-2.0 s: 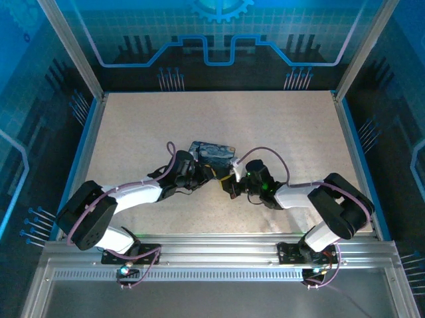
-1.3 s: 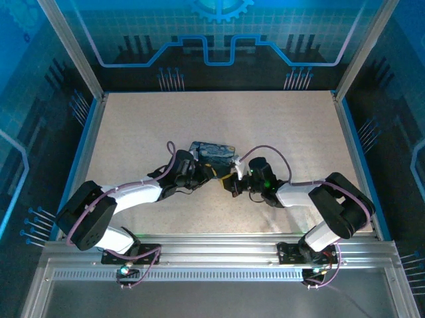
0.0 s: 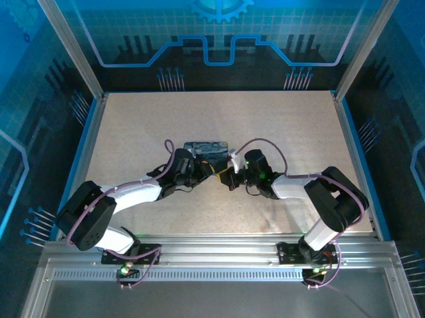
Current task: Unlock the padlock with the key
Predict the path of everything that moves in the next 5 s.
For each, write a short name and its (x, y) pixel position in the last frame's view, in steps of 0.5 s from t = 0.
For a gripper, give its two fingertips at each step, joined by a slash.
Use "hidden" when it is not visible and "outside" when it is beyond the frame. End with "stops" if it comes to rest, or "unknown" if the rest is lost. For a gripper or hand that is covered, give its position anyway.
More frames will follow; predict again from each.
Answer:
small blue padlock: (206, 168) (208, 168) (213, 173) (215, 178) (215, 178) (212, 182) (211, 182) (211, 182) (212, 181) (214, 179) (215, 178)
small silver key: (214, 174) (215, 174) (219, 178) (221, 182) (220, 182) (216, 188) (214, 188) (214, 188) (215, 187) stops
robot's left gripper: (210, 174)/(212, 172) (211, 172)/(214, 170) (215, 178)/(217, 176) (215, 184)/(221, 180) (208, 185)/(216, 179) (198, 189)/(205, 182) (201, 187)/(206, 181) (203, 190)/(208, 183) (207, 186)/(211, 180) (208, 185)/(213, 179) (213, 185)/(217, 180)
robot's right gripper: (218, 175)/(218, 174) (218, 173)/(218, 173) (222, 179)/(222, 179) (224, 182)/(224, 181) (222, 183)/(223, 183) (217, 189)/(217, 189) stops

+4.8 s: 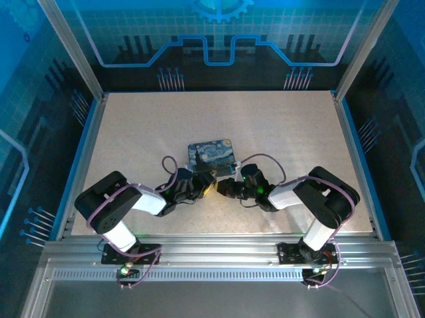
robot's left gripper: (210, 185)/(214, 179) (215, 184)/(217, 180) (217, 182)/(218, 181) (218, 182)/(218, 181) (217, 182)/(218, 181) (214, 183)/(217, 180) (202, 180)/(205, 175) (197, 174)/(200, 170) (199, 176)/(203, 171) (209, 184)/(213, 179) (211, 183)/(215, 178)
robot's right gripper: (215, 187)/(216, 187) (217, 187)/(217, 187) (219, 185)/(222, 186) (224, 178)/(229, 180) (220, 178)/(223, 180) (220, 178)/(221, 179) stops

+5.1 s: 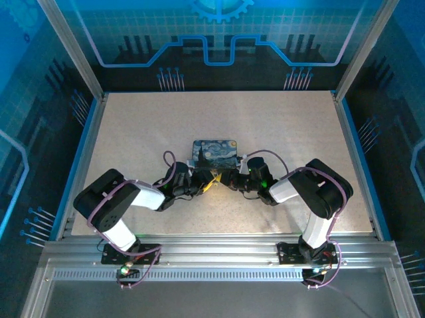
robot's right gripper: (218, 179)/(218, 179) (217, 178)/(218, 179) (217, 177)/(218, 179) (219, 178)/(227, 181) (216, 189)/(230, 178) (221, 199)/(224, 180) (221, 193)/(222, 183) (220, 190)/(220, 184) (220, 186)/(221, 182) (220, 183)/(220, 182) (220, 182)/(220, 182)

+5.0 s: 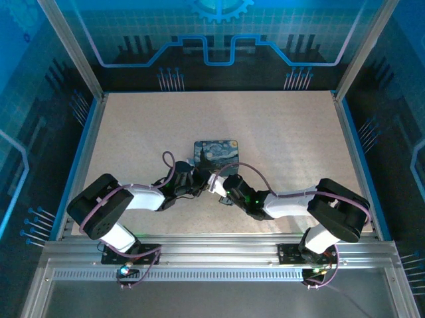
blue Starry Night tin box: (216, 158) (216, 157) (216, 157) (216, 158) (216, 158) (216, 158) (216, 157) (211, 158) (209, 158) stops
small silver key: hidden hidden (222, 177) (219, 181) (215, 185) (213, 187) (213, 185) stops
robot's left gripper: (214, 178)/(214, 177) (215, 179)/(216, 177) (212, 179)/(215, 174) (198, 179)/(204, 173) (187, 178)/(195, 170) (176, 170)/(187, 160) (186, 165)/(196, 158) (189, 173)/(197, 168) stops
robot's right gripper: (220, 182)/(220, 182) (221, 183)/(221, 183) (226, 181)/(226, 181) (226, 184)/(226, 184) (222, 189)/(225, 189) (224, 178)/(233, 178) (220, 171)/(229, 172) (224, 164)/(233, 164) (221, 172)/(229, 172) (215, 172)/(221, 172) (213, 173)/(219, 172)

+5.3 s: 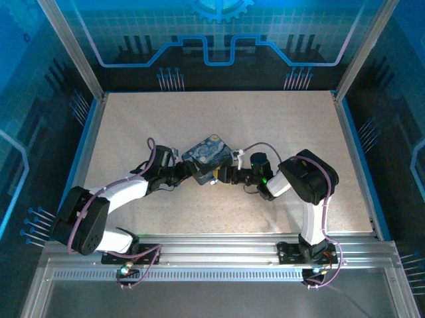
small blue padlock: (215, 178) (216, 179) (217, 180) (218, 180) (220, 178) (223, 175) (229, 174) (237, 184) (240, 196) (240, 200) (239, 203)
small silver key: (212, 183) (212, 185) (214, 186) (216, 186) (217, 185) (220, 182) (226, 180) (235, 191) (240, 203) (240, 206) (240, 209)
robot's left gripper: (188, 176)/(196, 171) (188, 177)/(196, 171) (187, 177)/(196, 171) (187, 177)/(196, 172) (189, 180)/(198, 174) (190, 180)/(198, 175) (184, 184)/(195, 177) (170, 176)/(186, 168) (164, 177)/(181, 168) stops
robot's right gripper: (214, 173)/(218, 172) (215, 175)/(219, 175) (217, 175)/(218, 175) (220, 176)/(220, 176) (222, 174)/(223, 174) (225, 170)/(225, 170) (232, 168)/(232, 168) (239, 179)/(239, 179) (241, 191)/(242, 191) (239, 196)/(240, 196) (238, 197)/(239, 197)

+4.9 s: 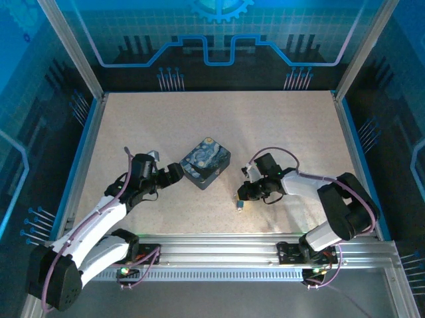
robot's left gripper: (163, 179)/(181, 170) (163, 179)/(180, 170) (158, 175)/(176, 166) (133, 164)/(155, 157) (127, 162)/(150, 157) (128, 160)/(151, 156) (128, 158)/(151, 154) (130, 158)/(153, 156) (134, 152)/(157, 152) (141, 152)/(162, 154) (139, 144)/(161, 144)
robot's right gripper: (238, 197)/(239, 197) (237, 197)/(239, 197) (242, 186)/(249, 185) (272, 163)/(293, 163) (281, 157)/(303, 157) (281, 152)/(304, 151) (277, 152)/(299, 150) (274, 148)/(295, 144) stops

